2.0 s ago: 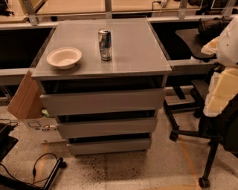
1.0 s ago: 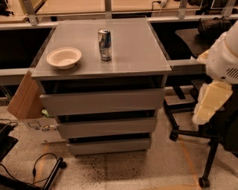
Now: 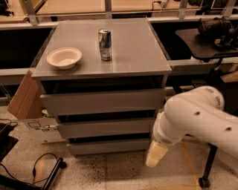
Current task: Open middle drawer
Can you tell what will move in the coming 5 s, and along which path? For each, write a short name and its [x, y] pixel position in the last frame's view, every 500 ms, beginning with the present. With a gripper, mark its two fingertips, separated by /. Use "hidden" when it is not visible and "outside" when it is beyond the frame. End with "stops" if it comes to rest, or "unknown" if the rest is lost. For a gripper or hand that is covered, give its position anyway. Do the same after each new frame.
robot gripper: [150, 165]/[148, 161] [142, 165]/[139, 161] [136, 162]/[134, 158] [131, 156]/[130, 153] [129, 154]/[128, 151] [129, 154]/[128, 150] [131, 151]/[129, 147] [130, 148]/[129, 144] [130, 143]/[129, 140] [132, 139]/[131, 135] [132, 137]/[131, 134]

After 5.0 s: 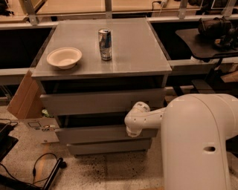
grey drawer: [107, 128] [107, 128] [107, 128] [107, 128] [107, 129] [107, 131] [107, 135] stops
robot gripper: [132, 137]/[131, 134] [132, 140]/[131, 136] [131, 147]/[130, 142] [130, 150]/[129, 145] [131, 148]/[130, 144] [131, 146]/[131, 140] [133, 148]/[132, 143] [133, 151]/[132, 146] [132, 152]/[131, 147] [131, 154]/[130, 149] [130, 159]/[129, 154]

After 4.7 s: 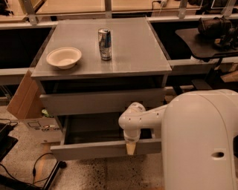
grey drawer: [107, 136] [107, 136] [108, 137] [108, 138] [108, 140] [108, 143] [108, 145] [108, 147] stops
robot gripper: [131, 154]/[130, 149] [130, 161]/[129, 157] [130, 169]/[129, 164] [130, 171]/[129, 167] [133, 164]/[132, 160] [134, 166]/[132, 161] [133, 169]/[132, 165] [132, 172]/[131, 167] [130, 180]/[129, 175] [130, 181]/[129, 176] [137, 164]/[134, 160]

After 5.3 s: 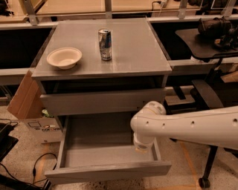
grey drawer: [108, 148] [108, 148] [108, 148] [109, 152] [109, 156] [109, 158] stops
robot gripper: [143, 153]/[138, 150] [146, 157]/[141, 154] [148, 161]/[144, 158] [148, 165]/[143, 162] [148, 168]/[143, 165] [146, 173]/[142, 169] [144, 178]/[141, 174] [147, 159]/[143, 155] [158, 140]/[154, 136] [171, 126]/[167, 122] [181, 112]/[177, 108]

